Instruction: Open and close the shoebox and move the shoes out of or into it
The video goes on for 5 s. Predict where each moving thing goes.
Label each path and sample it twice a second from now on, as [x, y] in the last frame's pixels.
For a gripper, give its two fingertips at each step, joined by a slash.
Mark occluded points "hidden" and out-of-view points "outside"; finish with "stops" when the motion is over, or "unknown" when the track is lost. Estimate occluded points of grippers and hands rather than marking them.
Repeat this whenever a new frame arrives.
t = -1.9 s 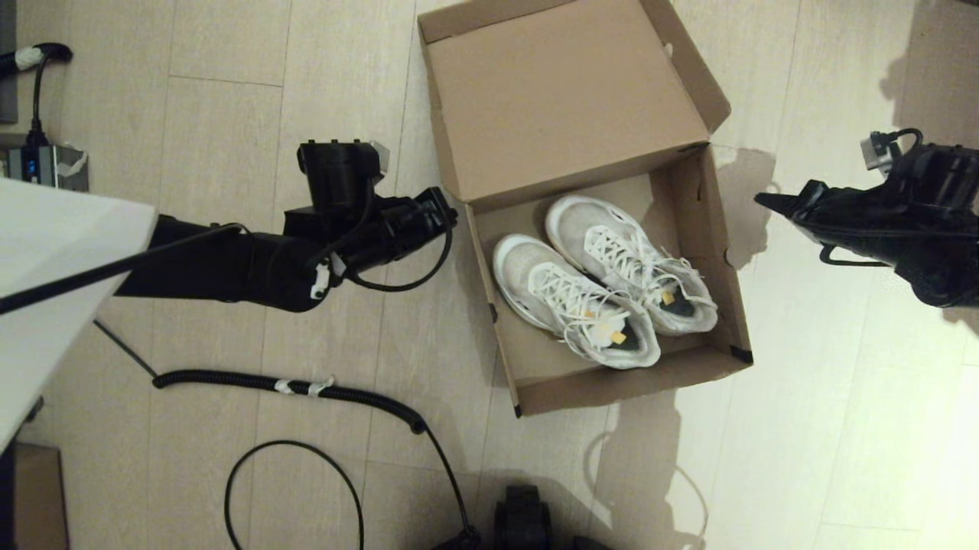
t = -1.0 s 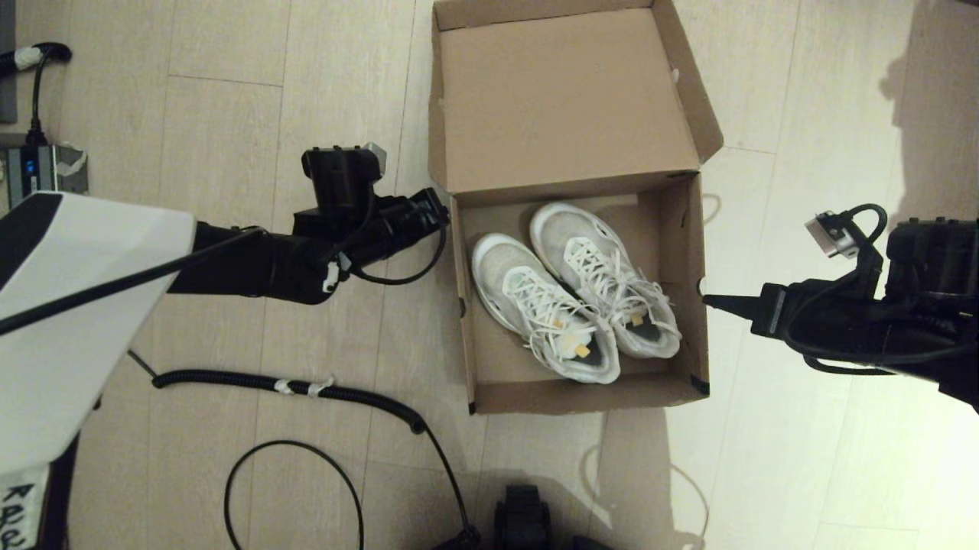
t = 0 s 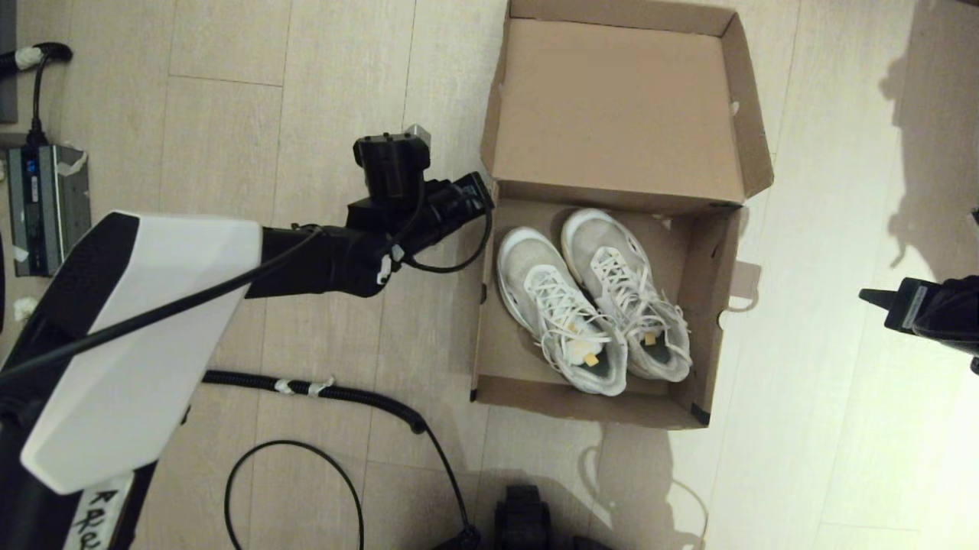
brown cardboard shoebox: [615, 212] [615, 212] [615, 212] [615, 212] [615, 212] [614, 210] [613, 203] [620, 199] [634, 196] [646, 196] [652, 196]
robot's left gripper: [487, 196]/[489, 196] [445, 183]/[447, 182] [422, 150]/[424, 149] [437, 117]/[439, 116] [460, 133]/[461, 132] [469, 148]/[471, 147] [476, 167]/[477, 167] [481, 182]/[483, 182] [487, 195]/[489, 195] [489, 196]/[491, 196] [486, 169]/[488, 168]
robot's right gripper: [863, 292]/[866, 293] [856, 258]/[858, 258] [817, 180]/[819, 180] [750, 169]/[752, 170] [737, 142]/[738, 144] [729, 136]/[728, 138] [731, 133]/[730, 134] [729, 139]/[728, 141] [737, 133]/[736, 135] [781, 92]/[779, 95] outside/[870, 3]

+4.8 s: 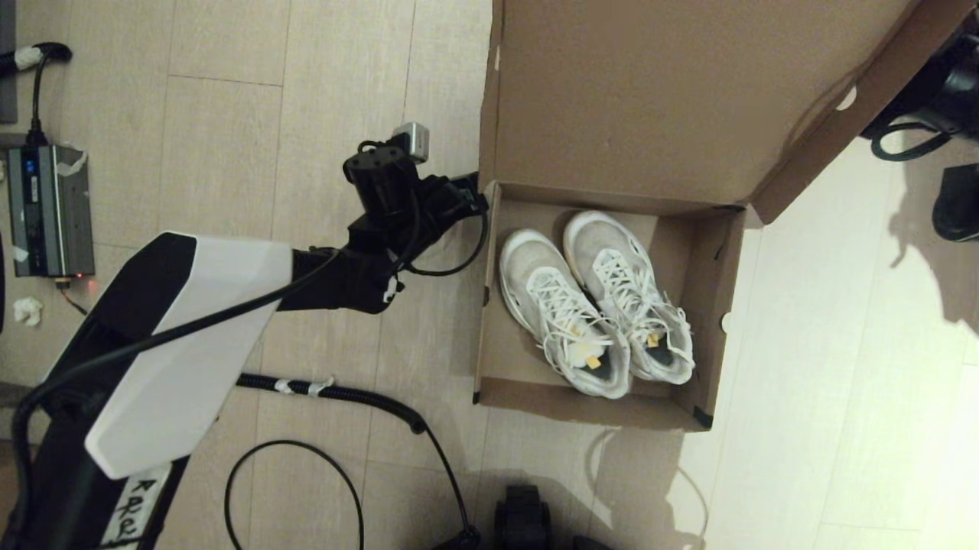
brown cardboard shoebox: [650, 196] [654, 196] [657, 196] [659, 201] [651, 257] [618, 304] [610, 312] stops
robot's left gripper: [486, 180]/[488, 180] [484, 148]/[486, 148] [469, 103]/[471, 102] [476, 60]/[478, 59] [513, 31]/[515, 30] [567, 2]/[570, 1] [543, 22]/[547, 21] [413, 207]/[416, 207] [107, 483]/[111, 484] outside outside
robot's right gripper: [834, 39]/[831, 42] outside outside outside outside outside outside outside outside outside outside

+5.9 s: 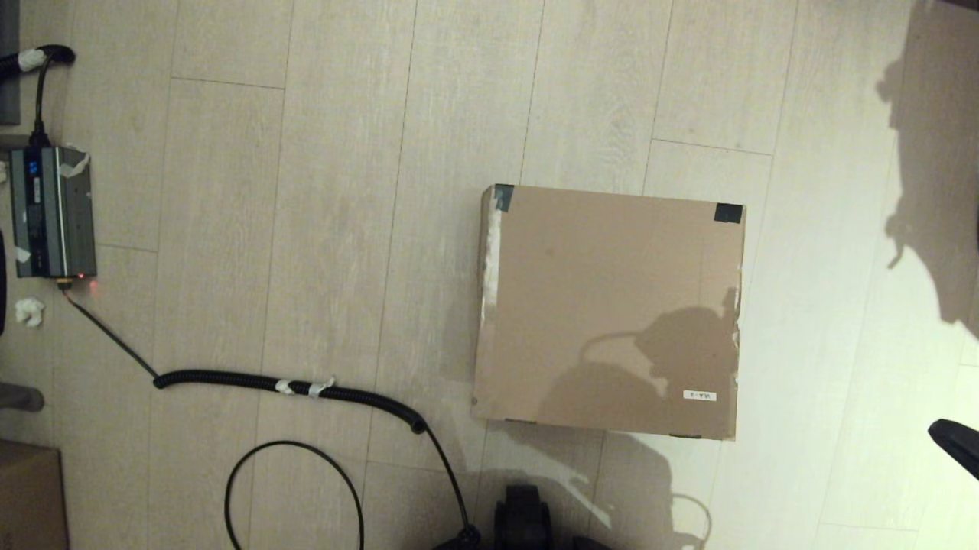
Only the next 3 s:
robot's right gripper: [954, 423]/[952, 424] outside outside outside outside outside outside

